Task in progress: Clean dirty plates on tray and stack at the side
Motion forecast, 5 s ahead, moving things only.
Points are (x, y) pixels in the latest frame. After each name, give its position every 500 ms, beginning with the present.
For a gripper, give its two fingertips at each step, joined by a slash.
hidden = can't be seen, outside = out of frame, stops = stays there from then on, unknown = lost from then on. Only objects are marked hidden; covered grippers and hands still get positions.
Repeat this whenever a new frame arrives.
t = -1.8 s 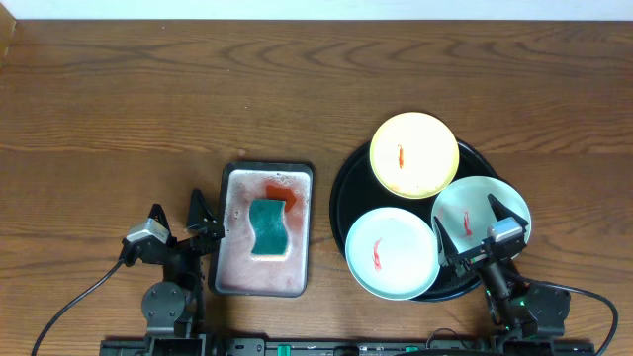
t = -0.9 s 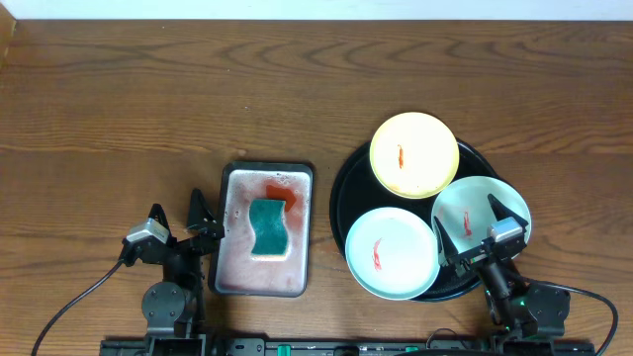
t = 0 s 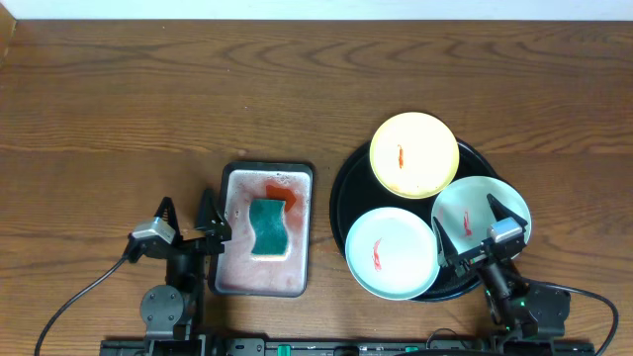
light green plate: (393, 253) (393, 253) (393, 253) (393, 253) (393, 253) (393, 253) (393, 252) (389, 242) (383, 228) stops
robot's left gripper: (168, 197)/(206, 189) (186, 197)/(227, 195) (178, 201)/(224, 189) (212, 228)/(249, 218) (255, 223)/(272, 220) (267, 221)/(270, 220) (257, 219)/(273, 215) (256, 220)/(273, 216) (257, 218)/(279, 213) (274, 228)/(277, 227) (258, 228)/(279, 225)
robot's right gripper: (435, 217)/(485, 197) (439, 221)/(491, 190) (435, 183)/(479, 167) (426, 203)/(457, 198) (417, 212)/(445, 204) (426, 226)/(445, 225) (428, 264)/(446, 270) (426, 241)/(426, 241) (426, 236)/(426, 236) stops

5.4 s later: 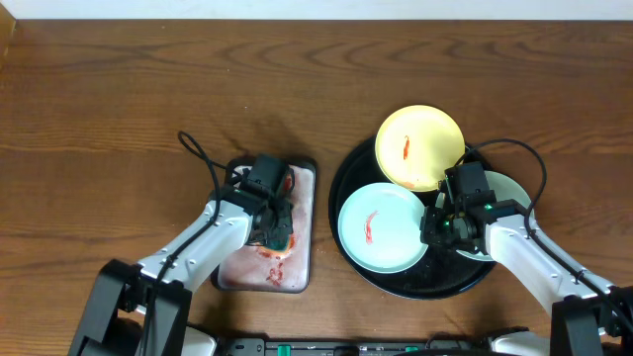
green and yellow sponge: (277, 225) (314, 222) (351, 218) (389, 215) (389, 215) (389, 215) (390, 216) (356, 205) (319, 201) (259, 221) (256, 226)
light green plate: (383, 227) (382, 227) (382, 227) (382, 226) (383, 224) (384, 222) (385, 220) (382, 221) (388, 222) (407, 208) (404, 198)
light green plate: (483, 217) (483, 217) (484, 217) (485, 217) (486, 220) (488, 224) stops
yellow plate: (419, 148) (420, 148) (420, 148) (420, 147) (426, 148) (432, 149) stops
robot's left gripper: (273, 227)/(276, 226) (285, 201)/(288, 200) (356, 193)/(359, 193) (387, 219)/(389, 219) (344, 217)/(346, 216) (394, 213)/(396, 213) (382, 218)/(384, 218) (343, 209)/(346, 209) (319, 198)/(322, 198) (244, 218)/(255, 215) (232, 213)/(258, 203)
robot's right gripper: (426, 232)/(429, 233) (425, 227)/(425, 227) (426, 227)/(426, 227) (426, 227)/(426, 227) (421, 229)/(421, 229) (426, 228)/(426, 228) (427, 228)/(427, 228) (424, 229)/(424, 229) (428, 222)/(428, 222) (454, 206)/(454, 206) (453, 195)/(453, 195)

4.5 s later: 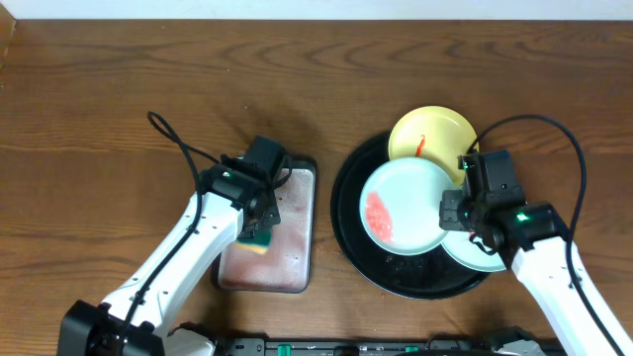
light green plate: (408, 206) (403, 197) (401, 193) (406, 190) (408, 188) (408, 188) (409, 188) (405, 183) (403, 184) (445, 169) (559, 167)
robot's left gripper: (243, 218)/(255, 216) (230, 212)/(258, 202) (222, 213)/(262, 198) stops
robot's right gripper: (453, 203)/(453, 203) (452, 194)/(452, 194) (440, 191)/(440, 191) (443, 188)/(443, 188) (443, 188)/(443, 188) (443, 188)/(443, 188) (443, 188)/(443, 188) (439, 181)/(439, 181) (437, 181)/(437, 181) (491, 174)/(491, 174) (608, 199)/(608, 199)

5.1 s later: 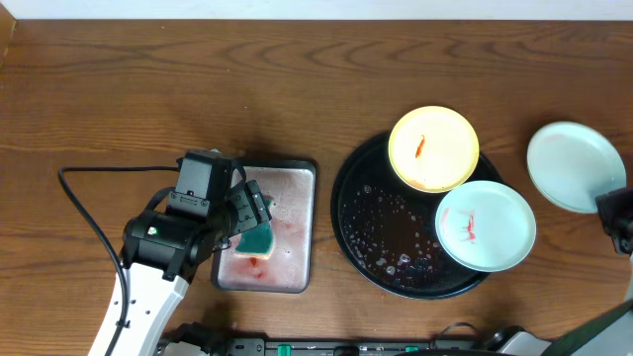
light green plate: (576, 167) (578, 181) stops
light green plate: (486, 225) (486, 225) (486, 225) (483, 225) (493, 216) (505, 205) (522, 234) (535, 260) (536, 262) (536, 262) (538, 255)
robot's right gripper: (611, 206)/(611, 206) (604, 198)/(612, 220) (533, 198)/(558, 215) (525, 233)/(537, 239) (519, 231)/(519, 231) (526, 204)/(545, 217) (540, 223)/(552, 236) (542, 227)/(554, 240) (560, 219)/(580, 241) (574, 261)/(591, 286) (575, 268)/(590, 289)

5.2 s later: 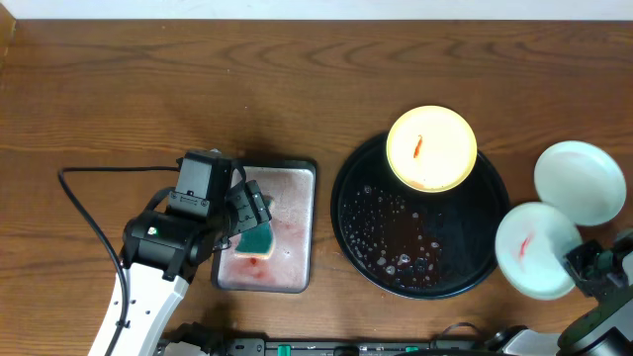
green and yellow sponge: (255, 227) (255, 227) (255, 227) (255, 227) (255, 227) (255, 227) (259, 220) (263, 210) (307, 208) (384, 220) (395, 231)
light green plate: (580, 183) (593, 164) stops
light green plate: (539, 250) (544, 229) (508, 189) (420, 217) (408, 229) (404, 238) (403, 239) (403, 239) (402, 239) (399, 237) (395, 233)
yellow plate: (431, 148) (431, 148) (431, 148) (431, 148) (431, 148) (431, 148) (431, 148) (431, 148) (432, 148) (435, 149) (445, 149)
robot's left gripper: (222, 214)/(262, 198) (222, 214)/(262, 198) (222, 214)/(262, 198) (222, 214)/(262, 198) (220, 216)/(265, 197) (222, 219)/(255, 206) (254, 223)/(256, 223) (259, 211)/(261, 210) (312, 198)/(314, 198) (390, 220)/(392, 220) (386, 230)/(387, 230)
robot's right gripper: (573, 274)/(578, 281) (569, 266)/(569, 266) (548, 217)/(548, 217) (466, 218)/(466, 218) (447, 238)/(448, 238) (445, 196)/(461, 196) (438, 202)/(452, 202) (440, 206)/(458, 206) (443, 226)/(451, 228) (438, 234)/(438, 234) (437, 234)/(437, 234)

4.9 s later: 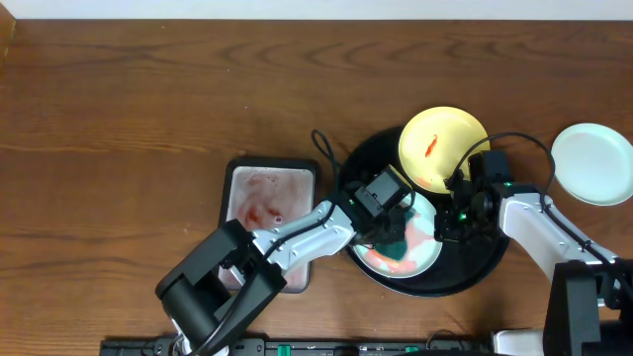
green and yellow sponge: (395, 232) (397, 226) (399, 221) (398, 222) (382, 211) (388, 222) (384, 226) (333, 206) (276, 218) (264, 221) (264, 221)
light green plate: (396, 233) (395, 230) (394, 226) (396, 228) (394, 226) (395, 229) (396, 230) (396, 229) (398, 224) (422, 196) (409, 192)
robot's left gripper: (393, 231)/(395, 231) (360, 211)/(362, 211) (402, 219)/(404, 219) (387, 216)/(389, 216) (373, 205)/(375, 205) (402, 228)/(404, 228) (381, 219)/(383, 220) (318, 190)/(319, 190) (254, 210)/(273, 207) (242, 205)/(282, 198) (243, 206)/(282, 199)
robot's right gripper: (437, 234)/(437, 234) (433, 233)/(433, 233) (436, 232)/(436, 232) (437, 233)/(437, 233) (436, 233)/(436, 233) (438, 233)/(438, 233) (438, 233)/(438, 233) (438, 233)/(438, 233) (438, 226)/(438, 226) (473, 194)/(473, 194) (450, 179)/(450, 179)

